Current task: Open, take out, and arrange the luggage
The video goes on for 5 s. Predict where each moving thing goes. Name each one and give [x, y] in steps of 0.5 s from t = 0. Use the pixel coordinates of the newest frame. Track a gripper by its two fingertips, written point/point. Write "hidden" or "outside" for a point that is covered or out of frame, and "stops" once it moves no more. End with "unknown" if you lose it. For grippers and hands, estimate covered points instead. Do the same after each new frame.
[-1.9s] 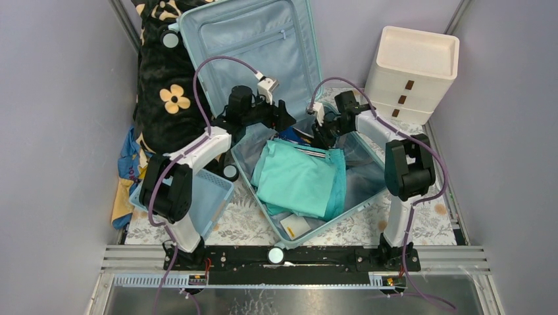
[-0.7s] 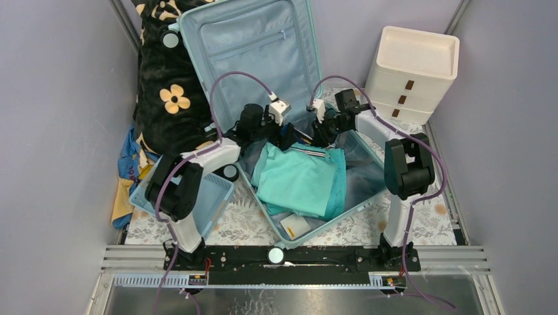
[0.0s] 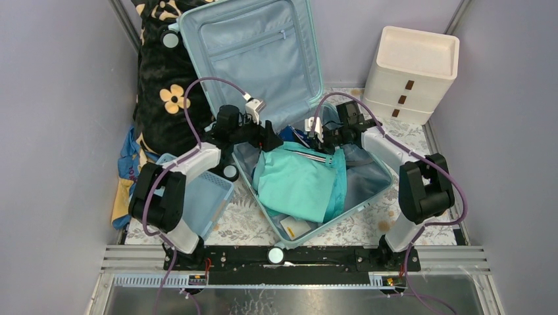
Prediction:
robot's left gripper: [270, 133]/[282, 141] [276, 126]/[287, 134] [263, 97]/[279, 105] [258, 102]/[274, 106] [259, 106]/[275, 109] [263, 108]/[279, 110] [263, 108]/[279, 110] [264, 111]/[280, 113] stops
robot's right gripper: [308, 151]/[308, 151] [310, 145]/[311, 136] [345, 115]/[364, 104] [382, 126]/[393, 128] [389, 111]/[400, 112] [395, 109]/[405, 110] [391, 114]/[406, 116] [394, 113]/[404, 113] [397, 113]/[403, 113] [399, 112]/[399, 112] [399, 124]/[399, 124]

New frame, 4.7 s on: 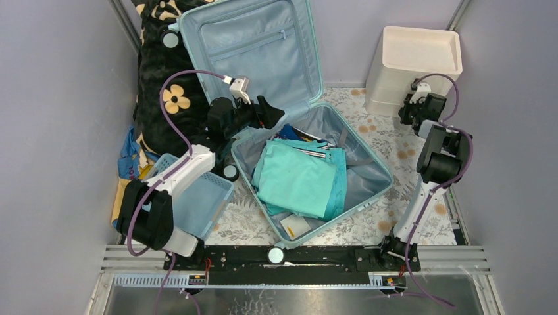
robot's left gripper: [267, 108]/[283, 110] [266, 112]/[282, 115] [266, 112]/[283, 115] [269, 110]/[286, 114] [270, 111]/[287, 114] [270, 112]/[286, 115] [269, 112]/[286, 116] [269, 114]/[286, 119] [270, 116]/[287, 124] [268, 113]/[285, 121] [263, 135]/[280, 141]
robot's right gripper: [400, 114]/[400, 114] [396, 124]/[405, 124] [399, 111]/[411, 111] [402, 110]/[406, 111] [400, 111]/[406, 111] [399, 110]/[405, 111] [399, 110]/[401, 110] [400, 113]/[400, 113] [396, 130]/[402, 130] [380, 120]/[392, 111] [318, 163]/[315, 150]

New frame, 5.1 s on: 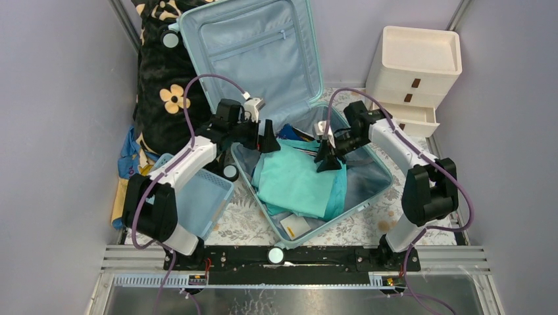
robot's left gripper: [264, 142]/[280, 147] [263, 148]/[277, 161] [262, 148]/[275, 163] [248, 148]/[265, 160] [243, 159]/[260, 172] [243, 164]/[259, 177] [244, 166]/[260, 178] stops
robot's right gripper: [317, 171]/[314, 162] [317, 170]/[316, 161] [310, 159]/[307, 146] [292, 206]/[291, 205] [301, 227]/[300, 226] [308, 218]/[307, 217] [305, 222]/[303, 220] [293, 220]/[291, 216] [299, 221]/[298, 218] [300, 216]/[300, 216] [306, 206]/[306, 206]

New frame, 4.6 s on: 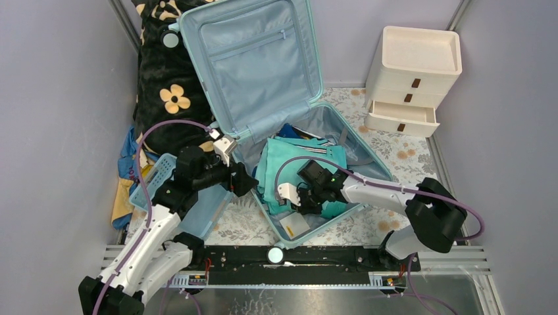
robot's right gripper: [302, 212]/[302, 212] [305, 212]/[305, 207] [302, 219]/[302, 214] [296, 227]/[299, 218] [289, 229]/[294, 220] [291, 228]/[298, 219] [291, 226]/[303, 214] [287, 226]/[301, 216] [286, 228]/[299, 218] [291, 225]/[299, 218] [287, 219]/[291, 215]

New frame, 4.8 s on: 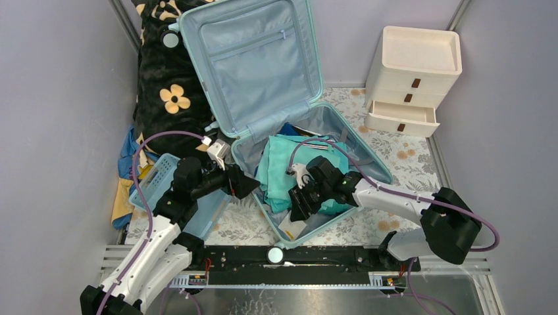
small white box with yellow label: [292, 226] [291, 211] [289, 196] [309, 149] hidden hidden hidden hidden hidden hidden hidden
robot's left gripper: [246, 174]/[261, 183] [246, 173]/[261, 182] [246, 171]/[261, 180] [249, 131]/[266, 146] [257, 116]/[273, 132] [257, 117]/[273, 132] [259, 118]/[275, 132] [260, 118]/[275, 132] [261, 116]/[276, 130] [263, 111]/[279, 124] [264, 110]/[279, 122]
robot's right gripper: [290, 220]/[296, 214] [289, 227]/[293, 223] [290, 218]/[291, 217] [312, 154]/[313, 151] [404, 98]/[406, 96] [404, 103]/[404, 100] [398, 110]/[400, 100] [395, 109]/[397, 106] [394, 134]/[394, 134] [396, 120]/[400, 114] [394, 120]/[399, 115]

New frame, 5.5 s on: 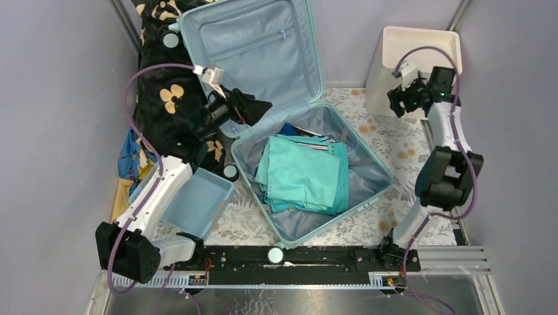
robot's left gripper: [255, 96]/[271, 101] [267, 111]/[282, 111] [262, 156]/[282, 162] [260, 157]/[278, 160] [270, 166]/[281, 167] [266, 170]/[280, 170] [278, 170]/[278, 170] [282, 160]/[282, 160] [264, 164]/[282, 164] [261, 164]/[276, 163] [268, 168]/[279, 166]
robot's right gripper: [391, 107]/[406, 95] [373, 116]/[387, 99] [333, 175]/[334, 167] [328, 178]/[329, 177] stops

